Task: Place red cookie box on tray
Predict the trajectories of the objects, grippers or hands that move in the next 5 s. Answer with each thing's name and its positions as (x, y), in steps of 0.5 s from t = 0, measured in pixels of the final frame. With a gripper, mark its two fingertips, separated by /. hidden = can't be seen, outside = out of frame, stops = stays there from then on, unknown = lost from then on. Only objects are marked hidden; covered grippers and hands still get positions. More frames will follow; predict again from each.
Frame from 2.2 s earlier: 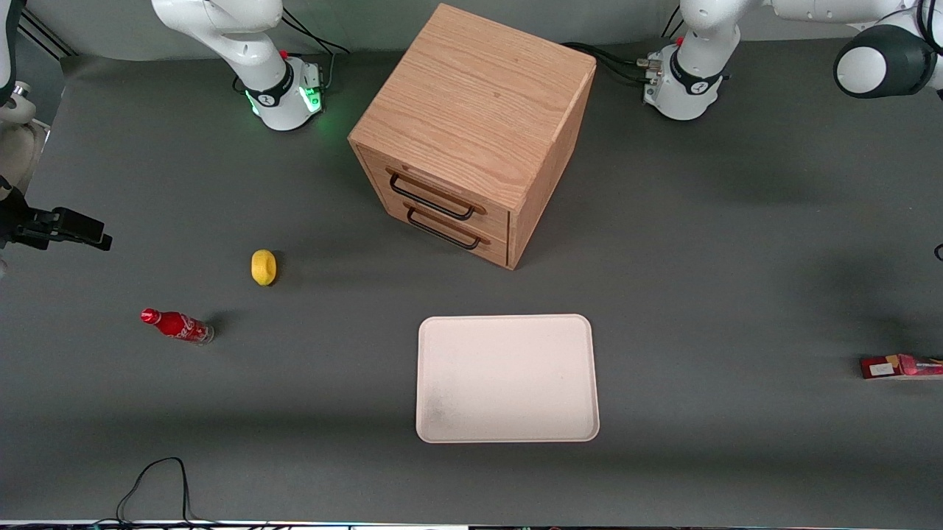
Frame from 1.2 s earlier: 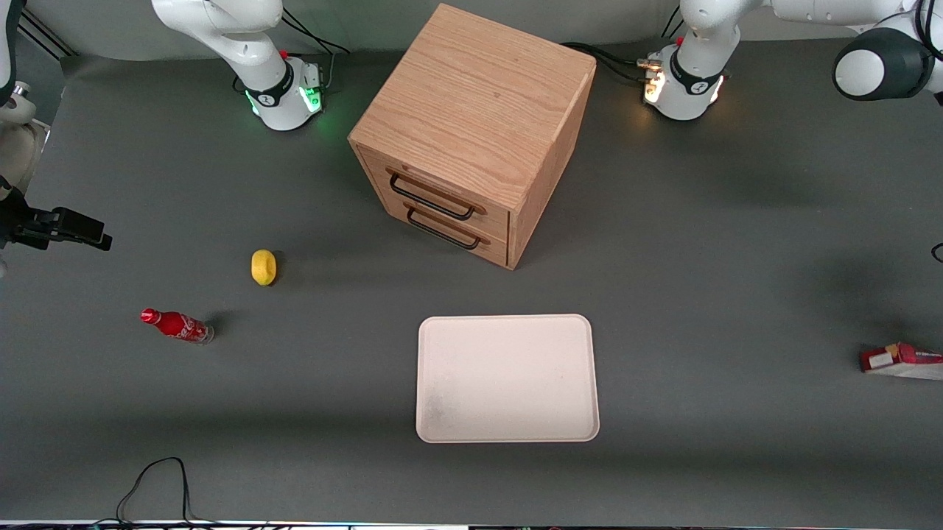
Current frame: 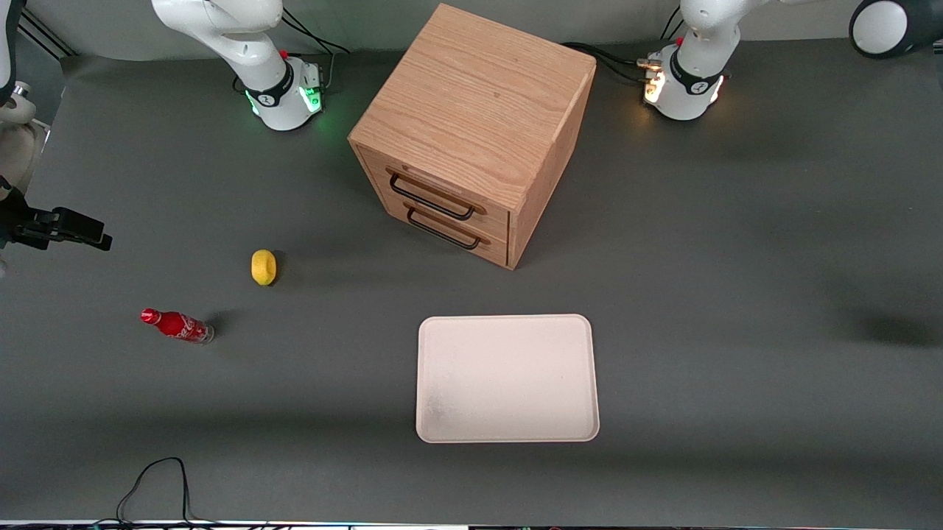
red cookie box: hidden hidden (937, 306) (822, 328) (708, 306) (627, 295) (609, 305) (600, 337) (591, 365) (586, 372) (583, 373)
gripper: outside outside outside (825, 329)/(826, 328) (688, 305)/(689, 304) (625, 298)/(626, 298) (609, 303)/(611, 303) (596, 339)/(598, 339) (592, 370)/(593, 370) (582, 375)/(583, 375) (576, 377)/(583, 376)

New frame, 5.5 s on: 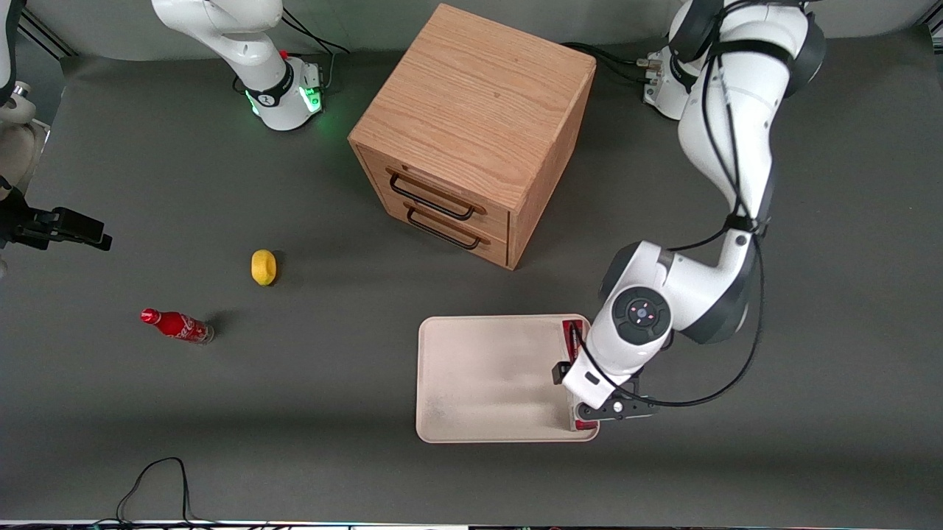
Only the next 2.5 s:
gripper: (569, 381)/(613, 377) (596, 343)/(654, 337) (634, 306)/(695, 291) (754, 274)/(818, 263) (816, 255)/(881, 248) (828, 259)/(891, 253)

